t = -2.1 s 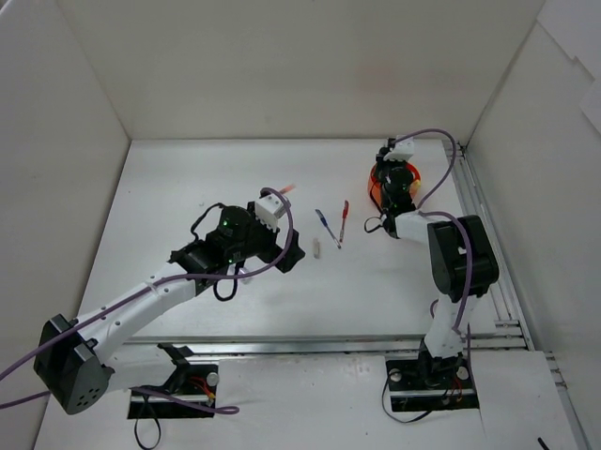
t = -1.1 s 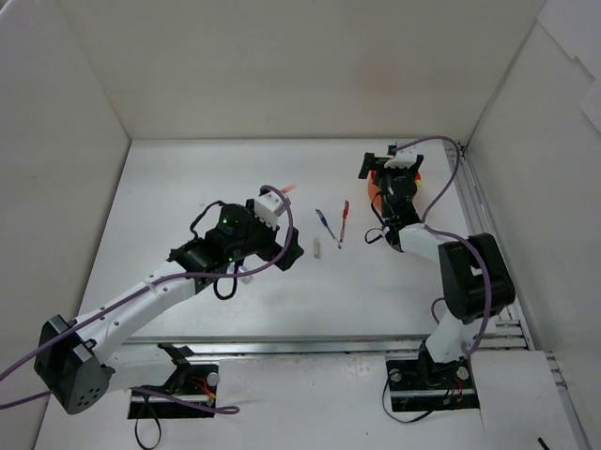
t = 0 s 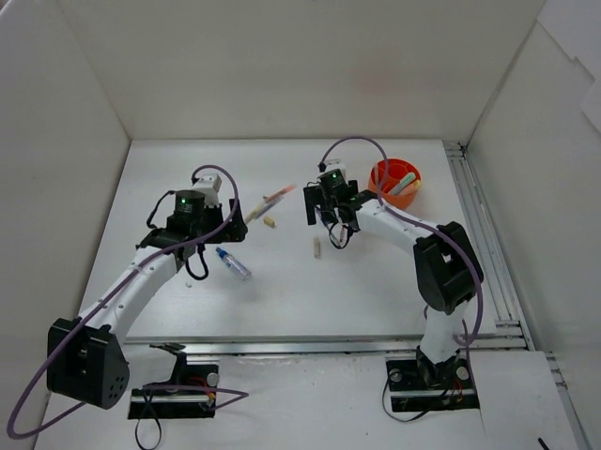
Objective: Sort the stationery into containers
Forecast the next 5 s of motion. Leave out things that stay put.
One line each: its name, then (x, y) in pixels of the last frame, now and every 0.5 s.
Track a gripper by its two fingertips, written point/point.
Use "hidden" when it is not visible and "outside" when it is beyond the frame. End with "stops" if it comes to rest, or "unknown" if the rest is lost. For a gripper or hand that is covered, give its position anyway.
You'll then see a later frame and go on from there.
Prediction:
slim yellow highlighter: (254, 214) (254, 214) (254, 214) (254, 214) (255, 215) (259, 217) (282, 220) (296, 216) (302, 212) hidden hidden
robot's left gripper: (216, 228)/(246, 228) (224, 207)/(249, 217) (230, 219)/(248, 229) (241, 220)/(249, 226) (245, 227)/(246, 227) (248, 223)/(249, 224) (276, 234)/(277, 235) (284, 238)/(284, 238) (274, 223)/(295, 247) (233, 210)/(261, 223) (229, 213)/(256, 223)
robot's right gripper: (312, 217)/(341, 213) (316, 219)/(345, 214) (326, 219)/(356, 214) (332, 221)/(363, 217) (339, 226)/(371, 222) (325, 226)/(355, 223) (294, 218)/(317, 214) (291, 217)/(292, 217) (311, 201)/(312, 201) (366, 168)/(368, 168) (381, 166)/(382, 166)

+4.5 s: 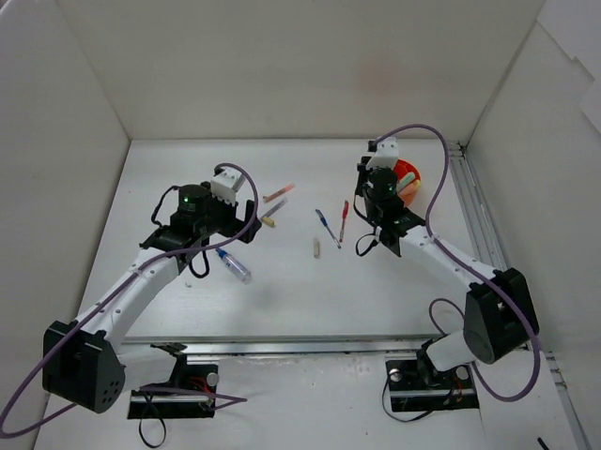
robot's left gripper: (234, 210)/(262, 224) (228, 213)/(256, 223) (233, 210)/(260, 220) (235, 205)/(262, 213) (246, 188)/(270, 199) (260, 180)/(282, 193) (278, 189)/(296, 202) (279, 187)/(298, 198) (281, 188)/(291, 194) (284, 193)/(287, 194) (283, 194)/(284, 194)
robot's right gripper: (364, 169)/(366, 169) (381, 167)/(383, 167) (385, 143)/(386, 143) (379, 153)/(382, 153) (367, 152)/(397, 155) (373, 177)/(403, 180) (383, 197)/(414, 199) (383, 210)/(413, 212) (387, 214)/(417, 217) (395, 218)/(427, 222) (398, 222)/(431, 225)

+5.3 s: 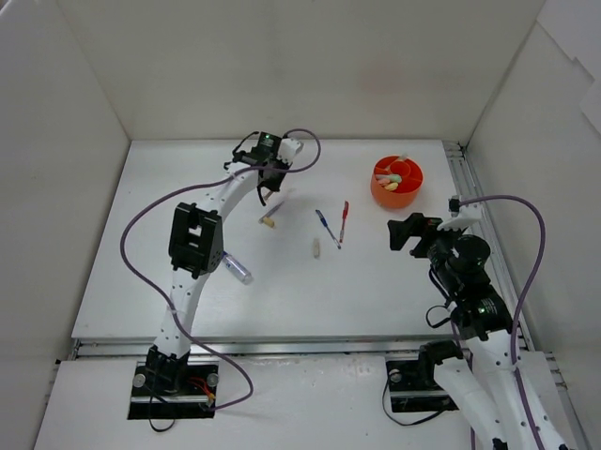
slim orange highlighter: (274, 188) (293, 193) (330, 228) (334, 227) (343, 215) (369, 179) hidden hidden hidden hidden hidden
robot's left gripper: (280, 185)/(281, 186) (297, 194)/(298, 195) (327, 230)/(327, 230) (328, 223)/(329, 223) (318, 211)/(336, 230) (264, 192)/(290, 207) (248, 198)/(274, 208) stops
robot's right gripper: (389, 221)/(420, 222) (344, 218)/(369, 214) (327, 209)/(350, 214) (331, 213)/(333, 213) (340, 202)/(341, 203) (383, 150)/(385, 150) (383, 137)/(385, 137) (383, 143)/(384, 143) (385, 153)/(386, 153) (388, 141)/(390, 142) (383, 143)/(385, 143)

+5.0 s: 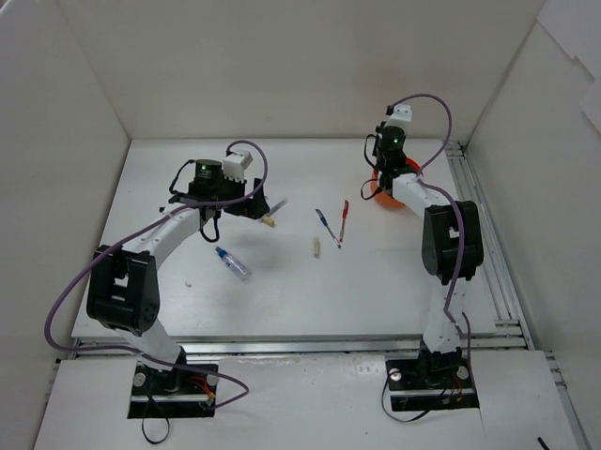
slim purple highlighter: (273, 210) (273, 210) (273, 210) (273, 210) (273, 210) (274, 209) (277, 210) (293, 218) (306, 228) (324, 217) (364, 184)
robot's left gripper: (245, 202)/(270, 209) (246, 202)/(270, 210) (246, 202)/(270, 209) (258, 192)/(280, 201) (261, 203)/(280, 212) (276, 211)/(277, 211) (280, 203)/(280, 204) (303, 221)/(304, 221) (312, 225)/(312, 226) (302, 216)/(323, 234) (263, 204)/(289, 219)
robot's right gripper: (384, 138)/(385, 138) (384, 160)/(387, 160) (379, 152)/(395, 155) (377, 155)/(408, 162) (384, 188)/(415, 196) (389, 198)/(420, 208) (376, 206)/(405, 212) (328, 213)/(353, 216) (312, 213)/(331, 218) (319, 209)/(321, 209) (376, 157)/(378, 157)

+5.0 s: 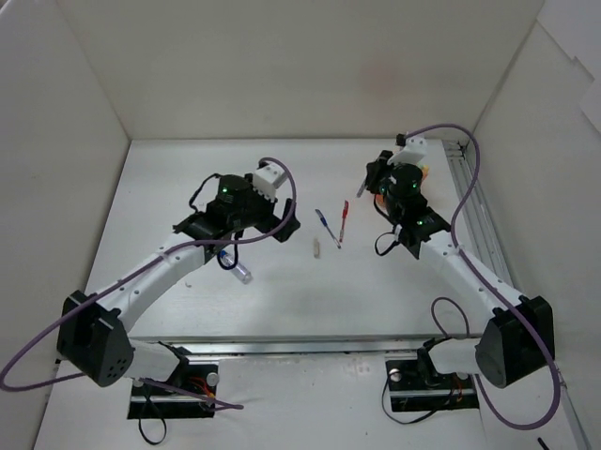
slim purple highlighter: (364, 184) hidden hidden hidden hidden (384, 169) stops
red pen: (344, 220) (344, 220) (344, 220) (344, 220) (344, 220) (344, 220) (344, 220) (344, 220) (344, 221) (342, 227) (300, 244)
robot's left gripper: (274, 205)/(299, 222) (238, 209)/(267, 217) (233, 214)/(262, 220) (233, 215)/(262, 220) (234, 216)/(263, 221) (234, 222)/(263, 227) (232, 224)/(261, 230) (230, 223)/(259, 229) (230, 224)/(259, 229) (240, 223)/(267, 230) (262, 221)/(286, 232)
robot's right gripper: (369, 165)/(371, 165) (384, 156)/(386, 155) (387, 154)/(389, 154) (392, 151)/(394, 150) (378, 176)/(388, 175) (370, 160)/(404, 155) (333, 205)/(363, 205) (334, 217)/(357, 222) (346, 221)/(347, 221) (339, 221)/(340, 221) (296, 244)/(296, 243)

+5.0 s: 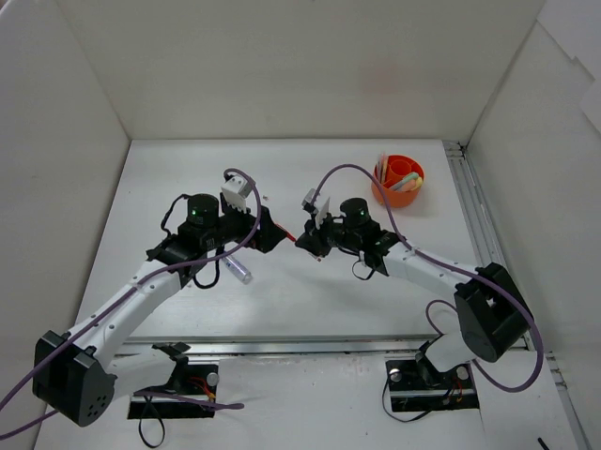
red pen: (300, 244) (299, 245) (296, 242) (296, 226) (293, 230) (291, 232) (296, 230) (316, 211) (377, 145) (398, 132) (403, 138)
robot's left gripper: (262, 221)/(286, 232) (274, 218)/(287, 224) (279, 217)/(293, 224) (274, 217)/(293, 225) (290, 222)/(296, 225) (294, 223)/(295, 223) (295, 222)/(296, 222) (278, 210)/(301, 222) (234, 196)/(263, 202) (229, 199)/(258, 201) (236, 202)/(262, 203)
robot's right gripper: (296, 244)/(296, 243) (288, 243)/(288, 243) (288, 239)/(288, 239) (294, 230)/(295, 230) (290, 234)/(291, 234) (285, 237)/(290, 232) (286, 233)/(287, 232) (319, 203)/(321, 202) (388, 129)/(389, 129) (389, 130)/(390, 130) (397, 136)/(398, 136)

